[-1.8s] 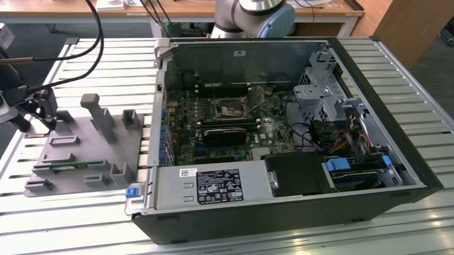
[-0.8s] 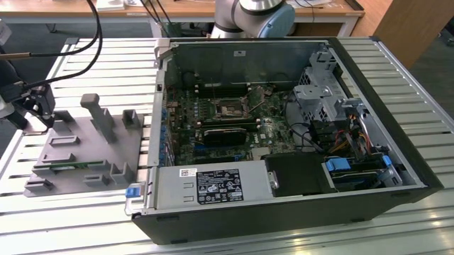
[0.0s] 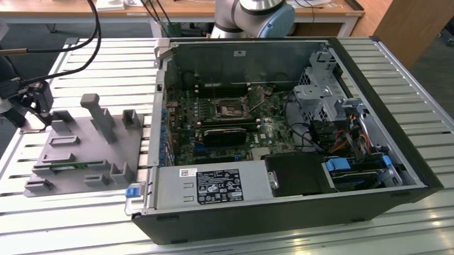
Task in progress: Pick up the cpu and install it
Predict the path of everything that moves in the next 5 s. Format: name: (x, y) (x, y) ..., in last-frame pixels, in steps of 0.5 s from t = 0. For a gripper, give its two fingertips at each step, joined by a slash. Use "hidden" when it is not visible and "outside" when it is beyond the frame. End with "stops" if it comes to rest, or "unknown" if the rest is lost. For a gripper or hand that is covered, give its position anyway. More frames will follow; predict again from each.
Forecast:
silver square CPU chip: (33, 123) (32, 122) (31, 121) (30, 120) (28, 118) (27, 117) (25, 116) (23, 114) (21, 111) (19, 109) (16, 107)
gripper: (48, 128)/(24, 129) (47, 126)/(23, 128) (46, 125)/(21, 126) (44, 124)/(20, 125) (43, 122)/(18, 124) (42, 121)/(17, 123) (41, 120)/(16, 121) (39, 118)/(14, 119) (37, 116)/(12, 117) (36, 114)/(10, 115) (34, 112)/(8, 113)

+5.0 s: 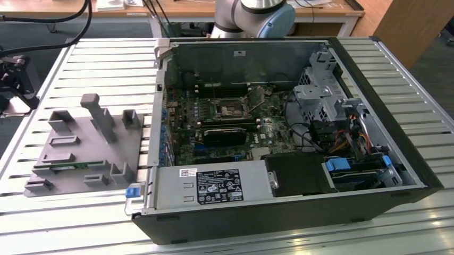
silver square CPU chip: (16, 107) (15, 105) (13, 103) (11, 101) (9, 99) (7, 97) (5, 94) (2, 91) (1, 88) (0, 86) hidden
gripper: (34, 112)/(8, 113) (32, 110)/(6, 111) (31, 108)/(4, 109) (29, 106)/(2, 107) (28, 104)/(1, 106) (26, 102)/outside (24, 100)/outside (22, 97)/outside (20, 95)/outside (17, 91)/outside (11, 84)/outside

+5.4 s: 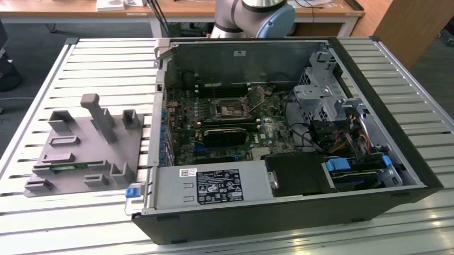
silver square CPU chip: hidden hidden hidden hidden (6, 62) (11, 62) (17, 62) (21, 62) (26, 61) (31, 61) (35, 61)
gripper: (5, 77)/outside outside (8, 69)/outside (17, 68)/outside (24, 68)/outside (31, 68)/(0, 69) (37, 68)/(6, 68) (42, 67)/(11, 68) (47, 67)/(16, 68) (52, 67)/(21, 68) (56, 66)/(26, 67)

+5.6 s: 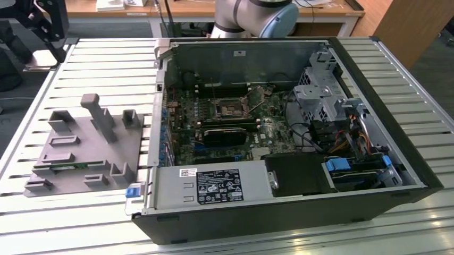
silver square CPU chip: (41, 60) (46, 60) (51, 59) (55, 59) (59, 59) (63, 59) (67, 59) (71, 58) (74, 58) (78, 58) (81, 57)
gripper: (62, 66)/(32, 67) (66, 66)/(36, 67) (70, 65)/(40, 66) (74, 65)/(44, 66) (78, 65)/(48, 66) (82, 64)/(52, 65) (85, 64)/(56, 65) (89, 64)/(60, 65) (92, 64)/(63, 64) (96, 63)/(67, 64) (99, 63)/(70, 64)

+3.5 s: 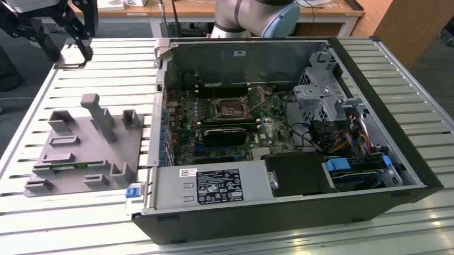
silver square CPU chip: (71, 58) (74, 58) (78, 58) (81, 57) (84, 57) (88, 57) (91, 57) (94, 57) (97, 57) (99, 57) (104, 57)
gripper: (89, 64)/(60, 65) (92, 64)/(63, 64) (96, 63)/(67, 64) (99, 63)/(70, 64) (102, 63)/(74, 64) (105, 63)/(76, 64) (108, 63)/(80, 63) (111, 62)/(83, 63) (114, 62)/(86, 63) (117, 62)/(89, 63) (122, 61)/(94, 62)

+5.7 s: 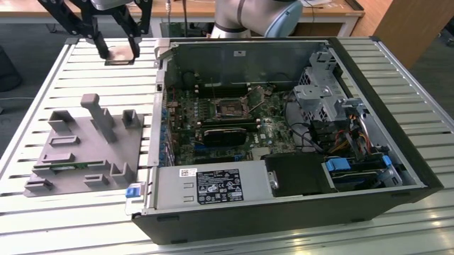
silver square CPU chip: (120, 55) (130, 54) (139, 53) (147, 51) (152, 47) (161, 45) (173, 43) (187, 43) (199, 43) (208, 43) (218, 43)
gripper: (135, 61)/(107, 61) (145, 60)/(118, 61) (155, 59)/(128, 60) (162, 57)/(135, 58) (167, 53)/(141, 54) (176, 49)/(151, 50) (186, 48)/(162, 48) (199, 47)/(174, 48) (210, 47)/(186, 48) (221, 47)/(197, 48) (232, 47)/(209, 48)

